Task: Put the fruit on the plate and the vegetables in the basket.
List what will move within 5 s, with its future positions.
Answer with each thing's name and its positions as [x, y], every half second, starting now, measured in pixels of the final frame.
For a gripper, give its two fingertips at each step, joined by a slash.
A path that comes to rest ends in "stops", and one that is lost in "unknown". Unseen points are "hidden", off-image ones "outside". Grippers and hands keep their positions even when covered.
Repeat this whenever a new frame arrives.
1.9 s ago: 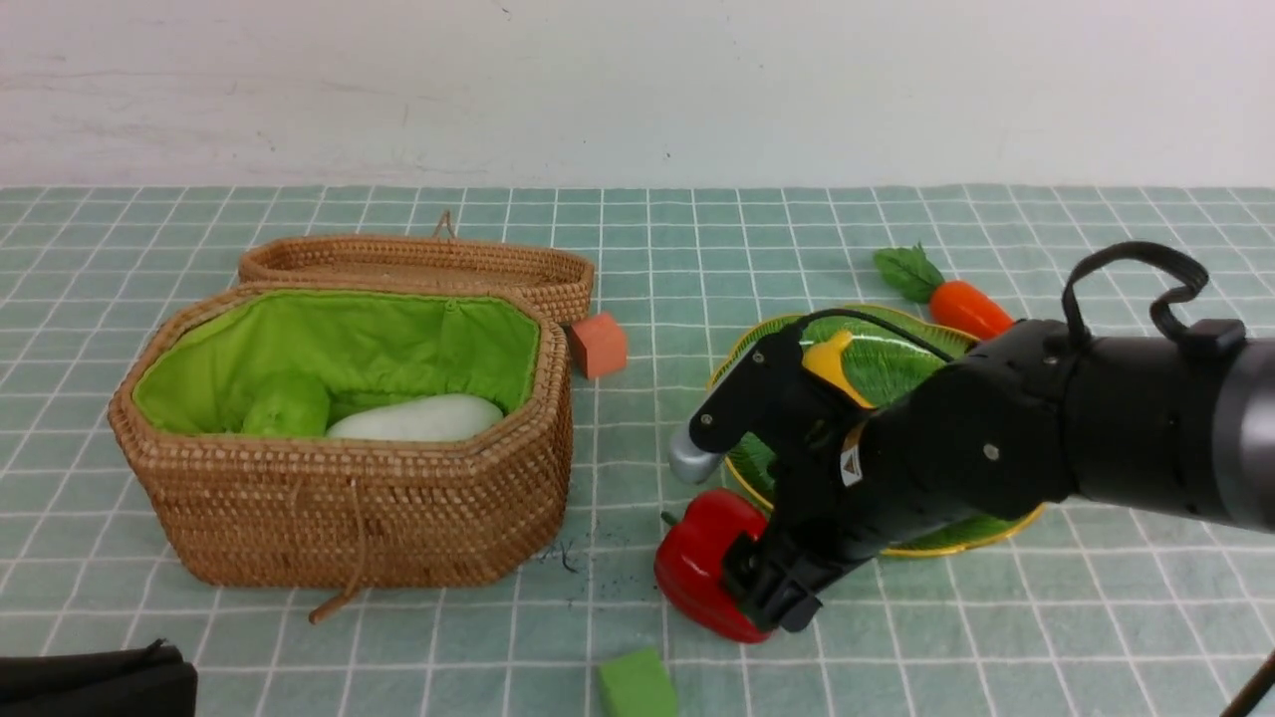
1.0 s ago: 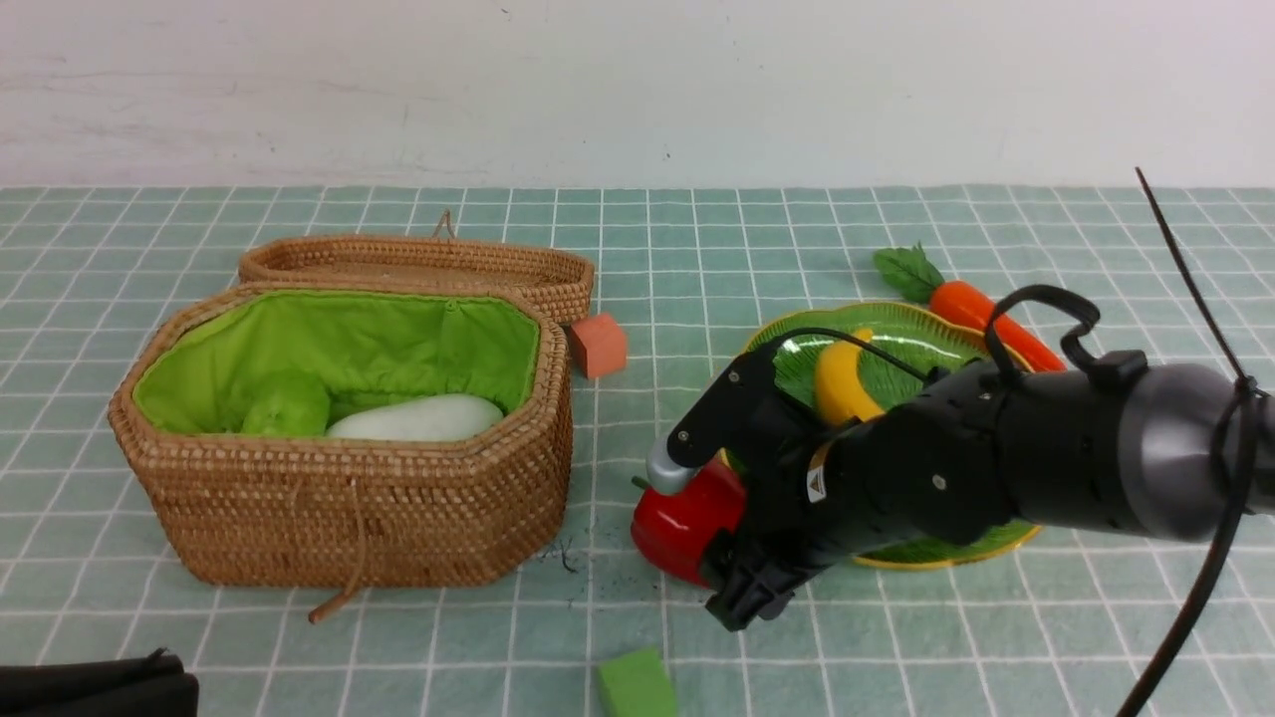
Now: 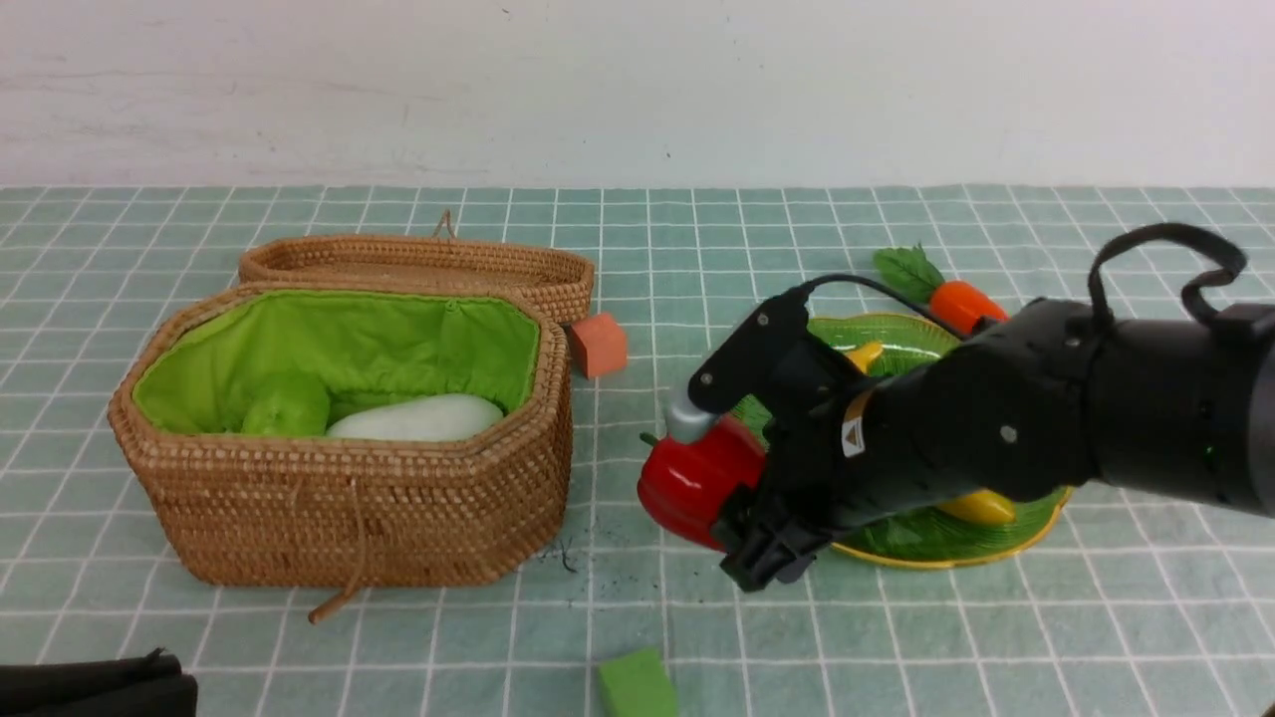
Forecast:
red bell pepper: [701, 484] [471, 285] [409, 350] [420, 431] stops
orange persimmon: hidden [1138, 418] [1138, 418] [1138, 418] [1132, 416] [1123, 411] [1116, 406] [1111, 401] [1107, 398] [1103, 396] [1106, 387]
robot's left gripper: [175, 690]/[182, 699] [14, 530]/[23, 532] outside [34, 455]/[44, 457] [187, 614]/[194, 623] [200, 642]/[208, 654] [200, 642]/[208, 654] [201, 643]/[208, 655] [200, 638]/[208, 649] stops
robot's right gripper: [721, 537]/[771, 473] [569, 281]/[640, 229] [395, 371]/[451, 315] [621, 211]/[670, 174] [1273, 302]/outside [1181, 400]/outside [1115, 388]/[1184, 431] [1130, 329]/[1200, 370] [1104, 372]/[1172, 410] [1093, 371]/[1151, 409] [1109, 367]/[1163, 398]

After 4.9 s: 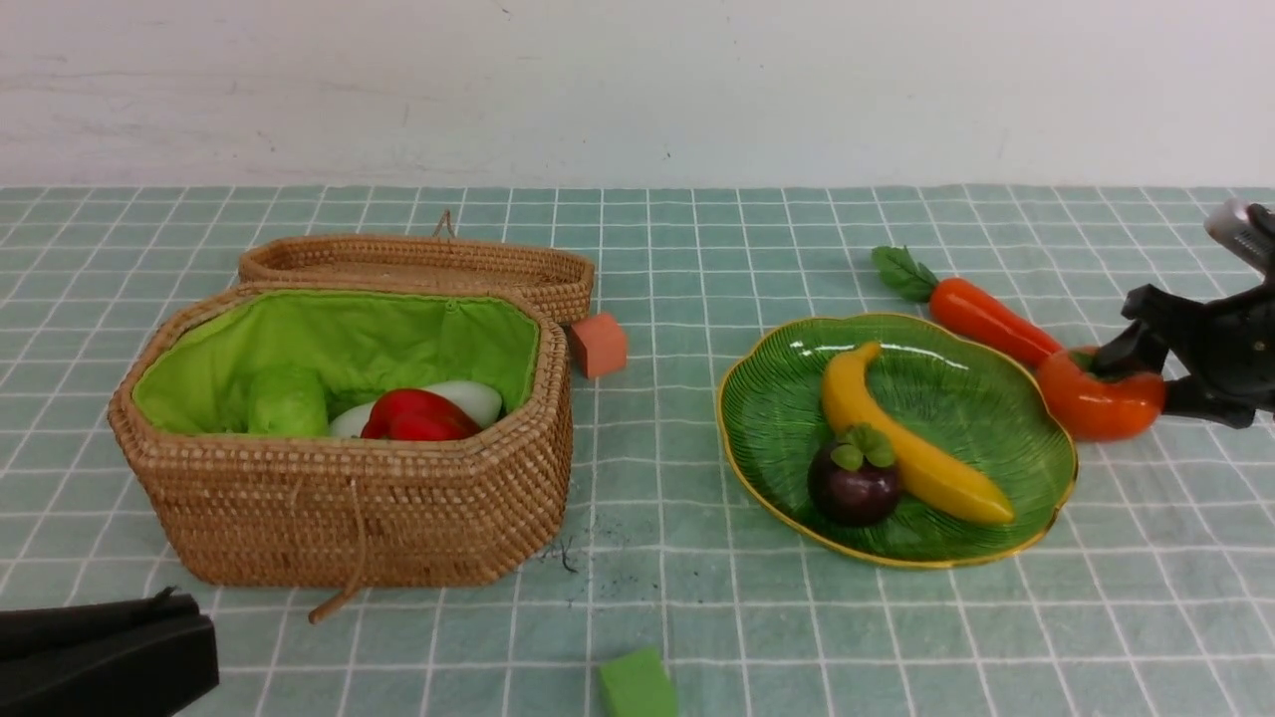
orange persimmon: [1100, 394] [1134, 358] [1009, 407] [976, 419] stops
carrot with green leaves: [988, 319] [988, 319] [988, 319] [988, 319] [988, 319] [992, 319] [921, 307] [498, 247] [368, 308] [394, 364] [394, 364]
robot's left gripper: [200, 633]/[208, 644] [200, 625]/[207, 635] [198, 614]/[205, 625] [184, 551]/[192, 561] [176, 538]/[184, 549] [173, 533]/[182, 546] [117, 470]/[129, 480] outside outside [3, 407]/[4, 408] [47, 682]/[47, 682]
robot's right gripper: [1098, 369]/[1150, 402] [1125, 324]/[1185, 347] [958, 363]/[1029, 366] [1058, 266]/[1108, 260] [996, 280]/[1043, 264] [953, 316]/[997, 297] [984, 321]/[1015, 311] [467, 150]/[497, 123] [323, 375]/[381, 295] [585, 72]/[605, 59] [1126, 503]/[1127, 503]

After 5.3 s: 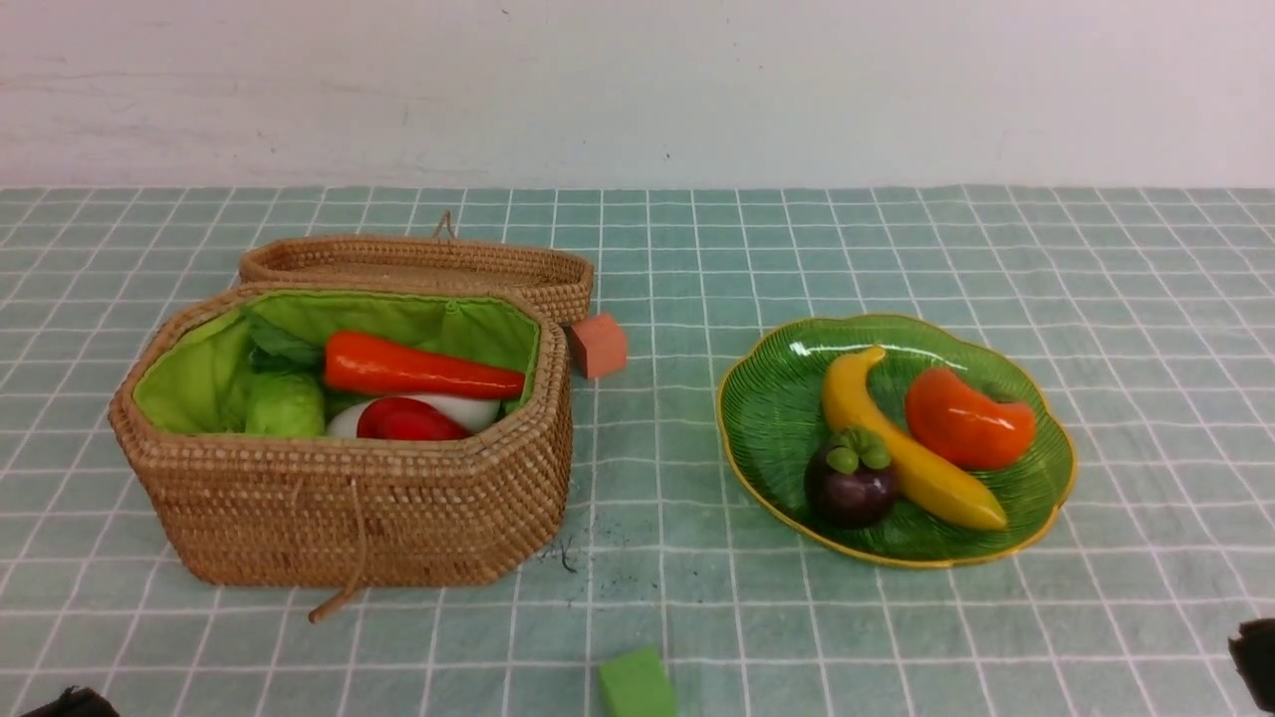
robot's right gripper: [1249, 671]/[1250, 670] outside outside outside outside outside stops

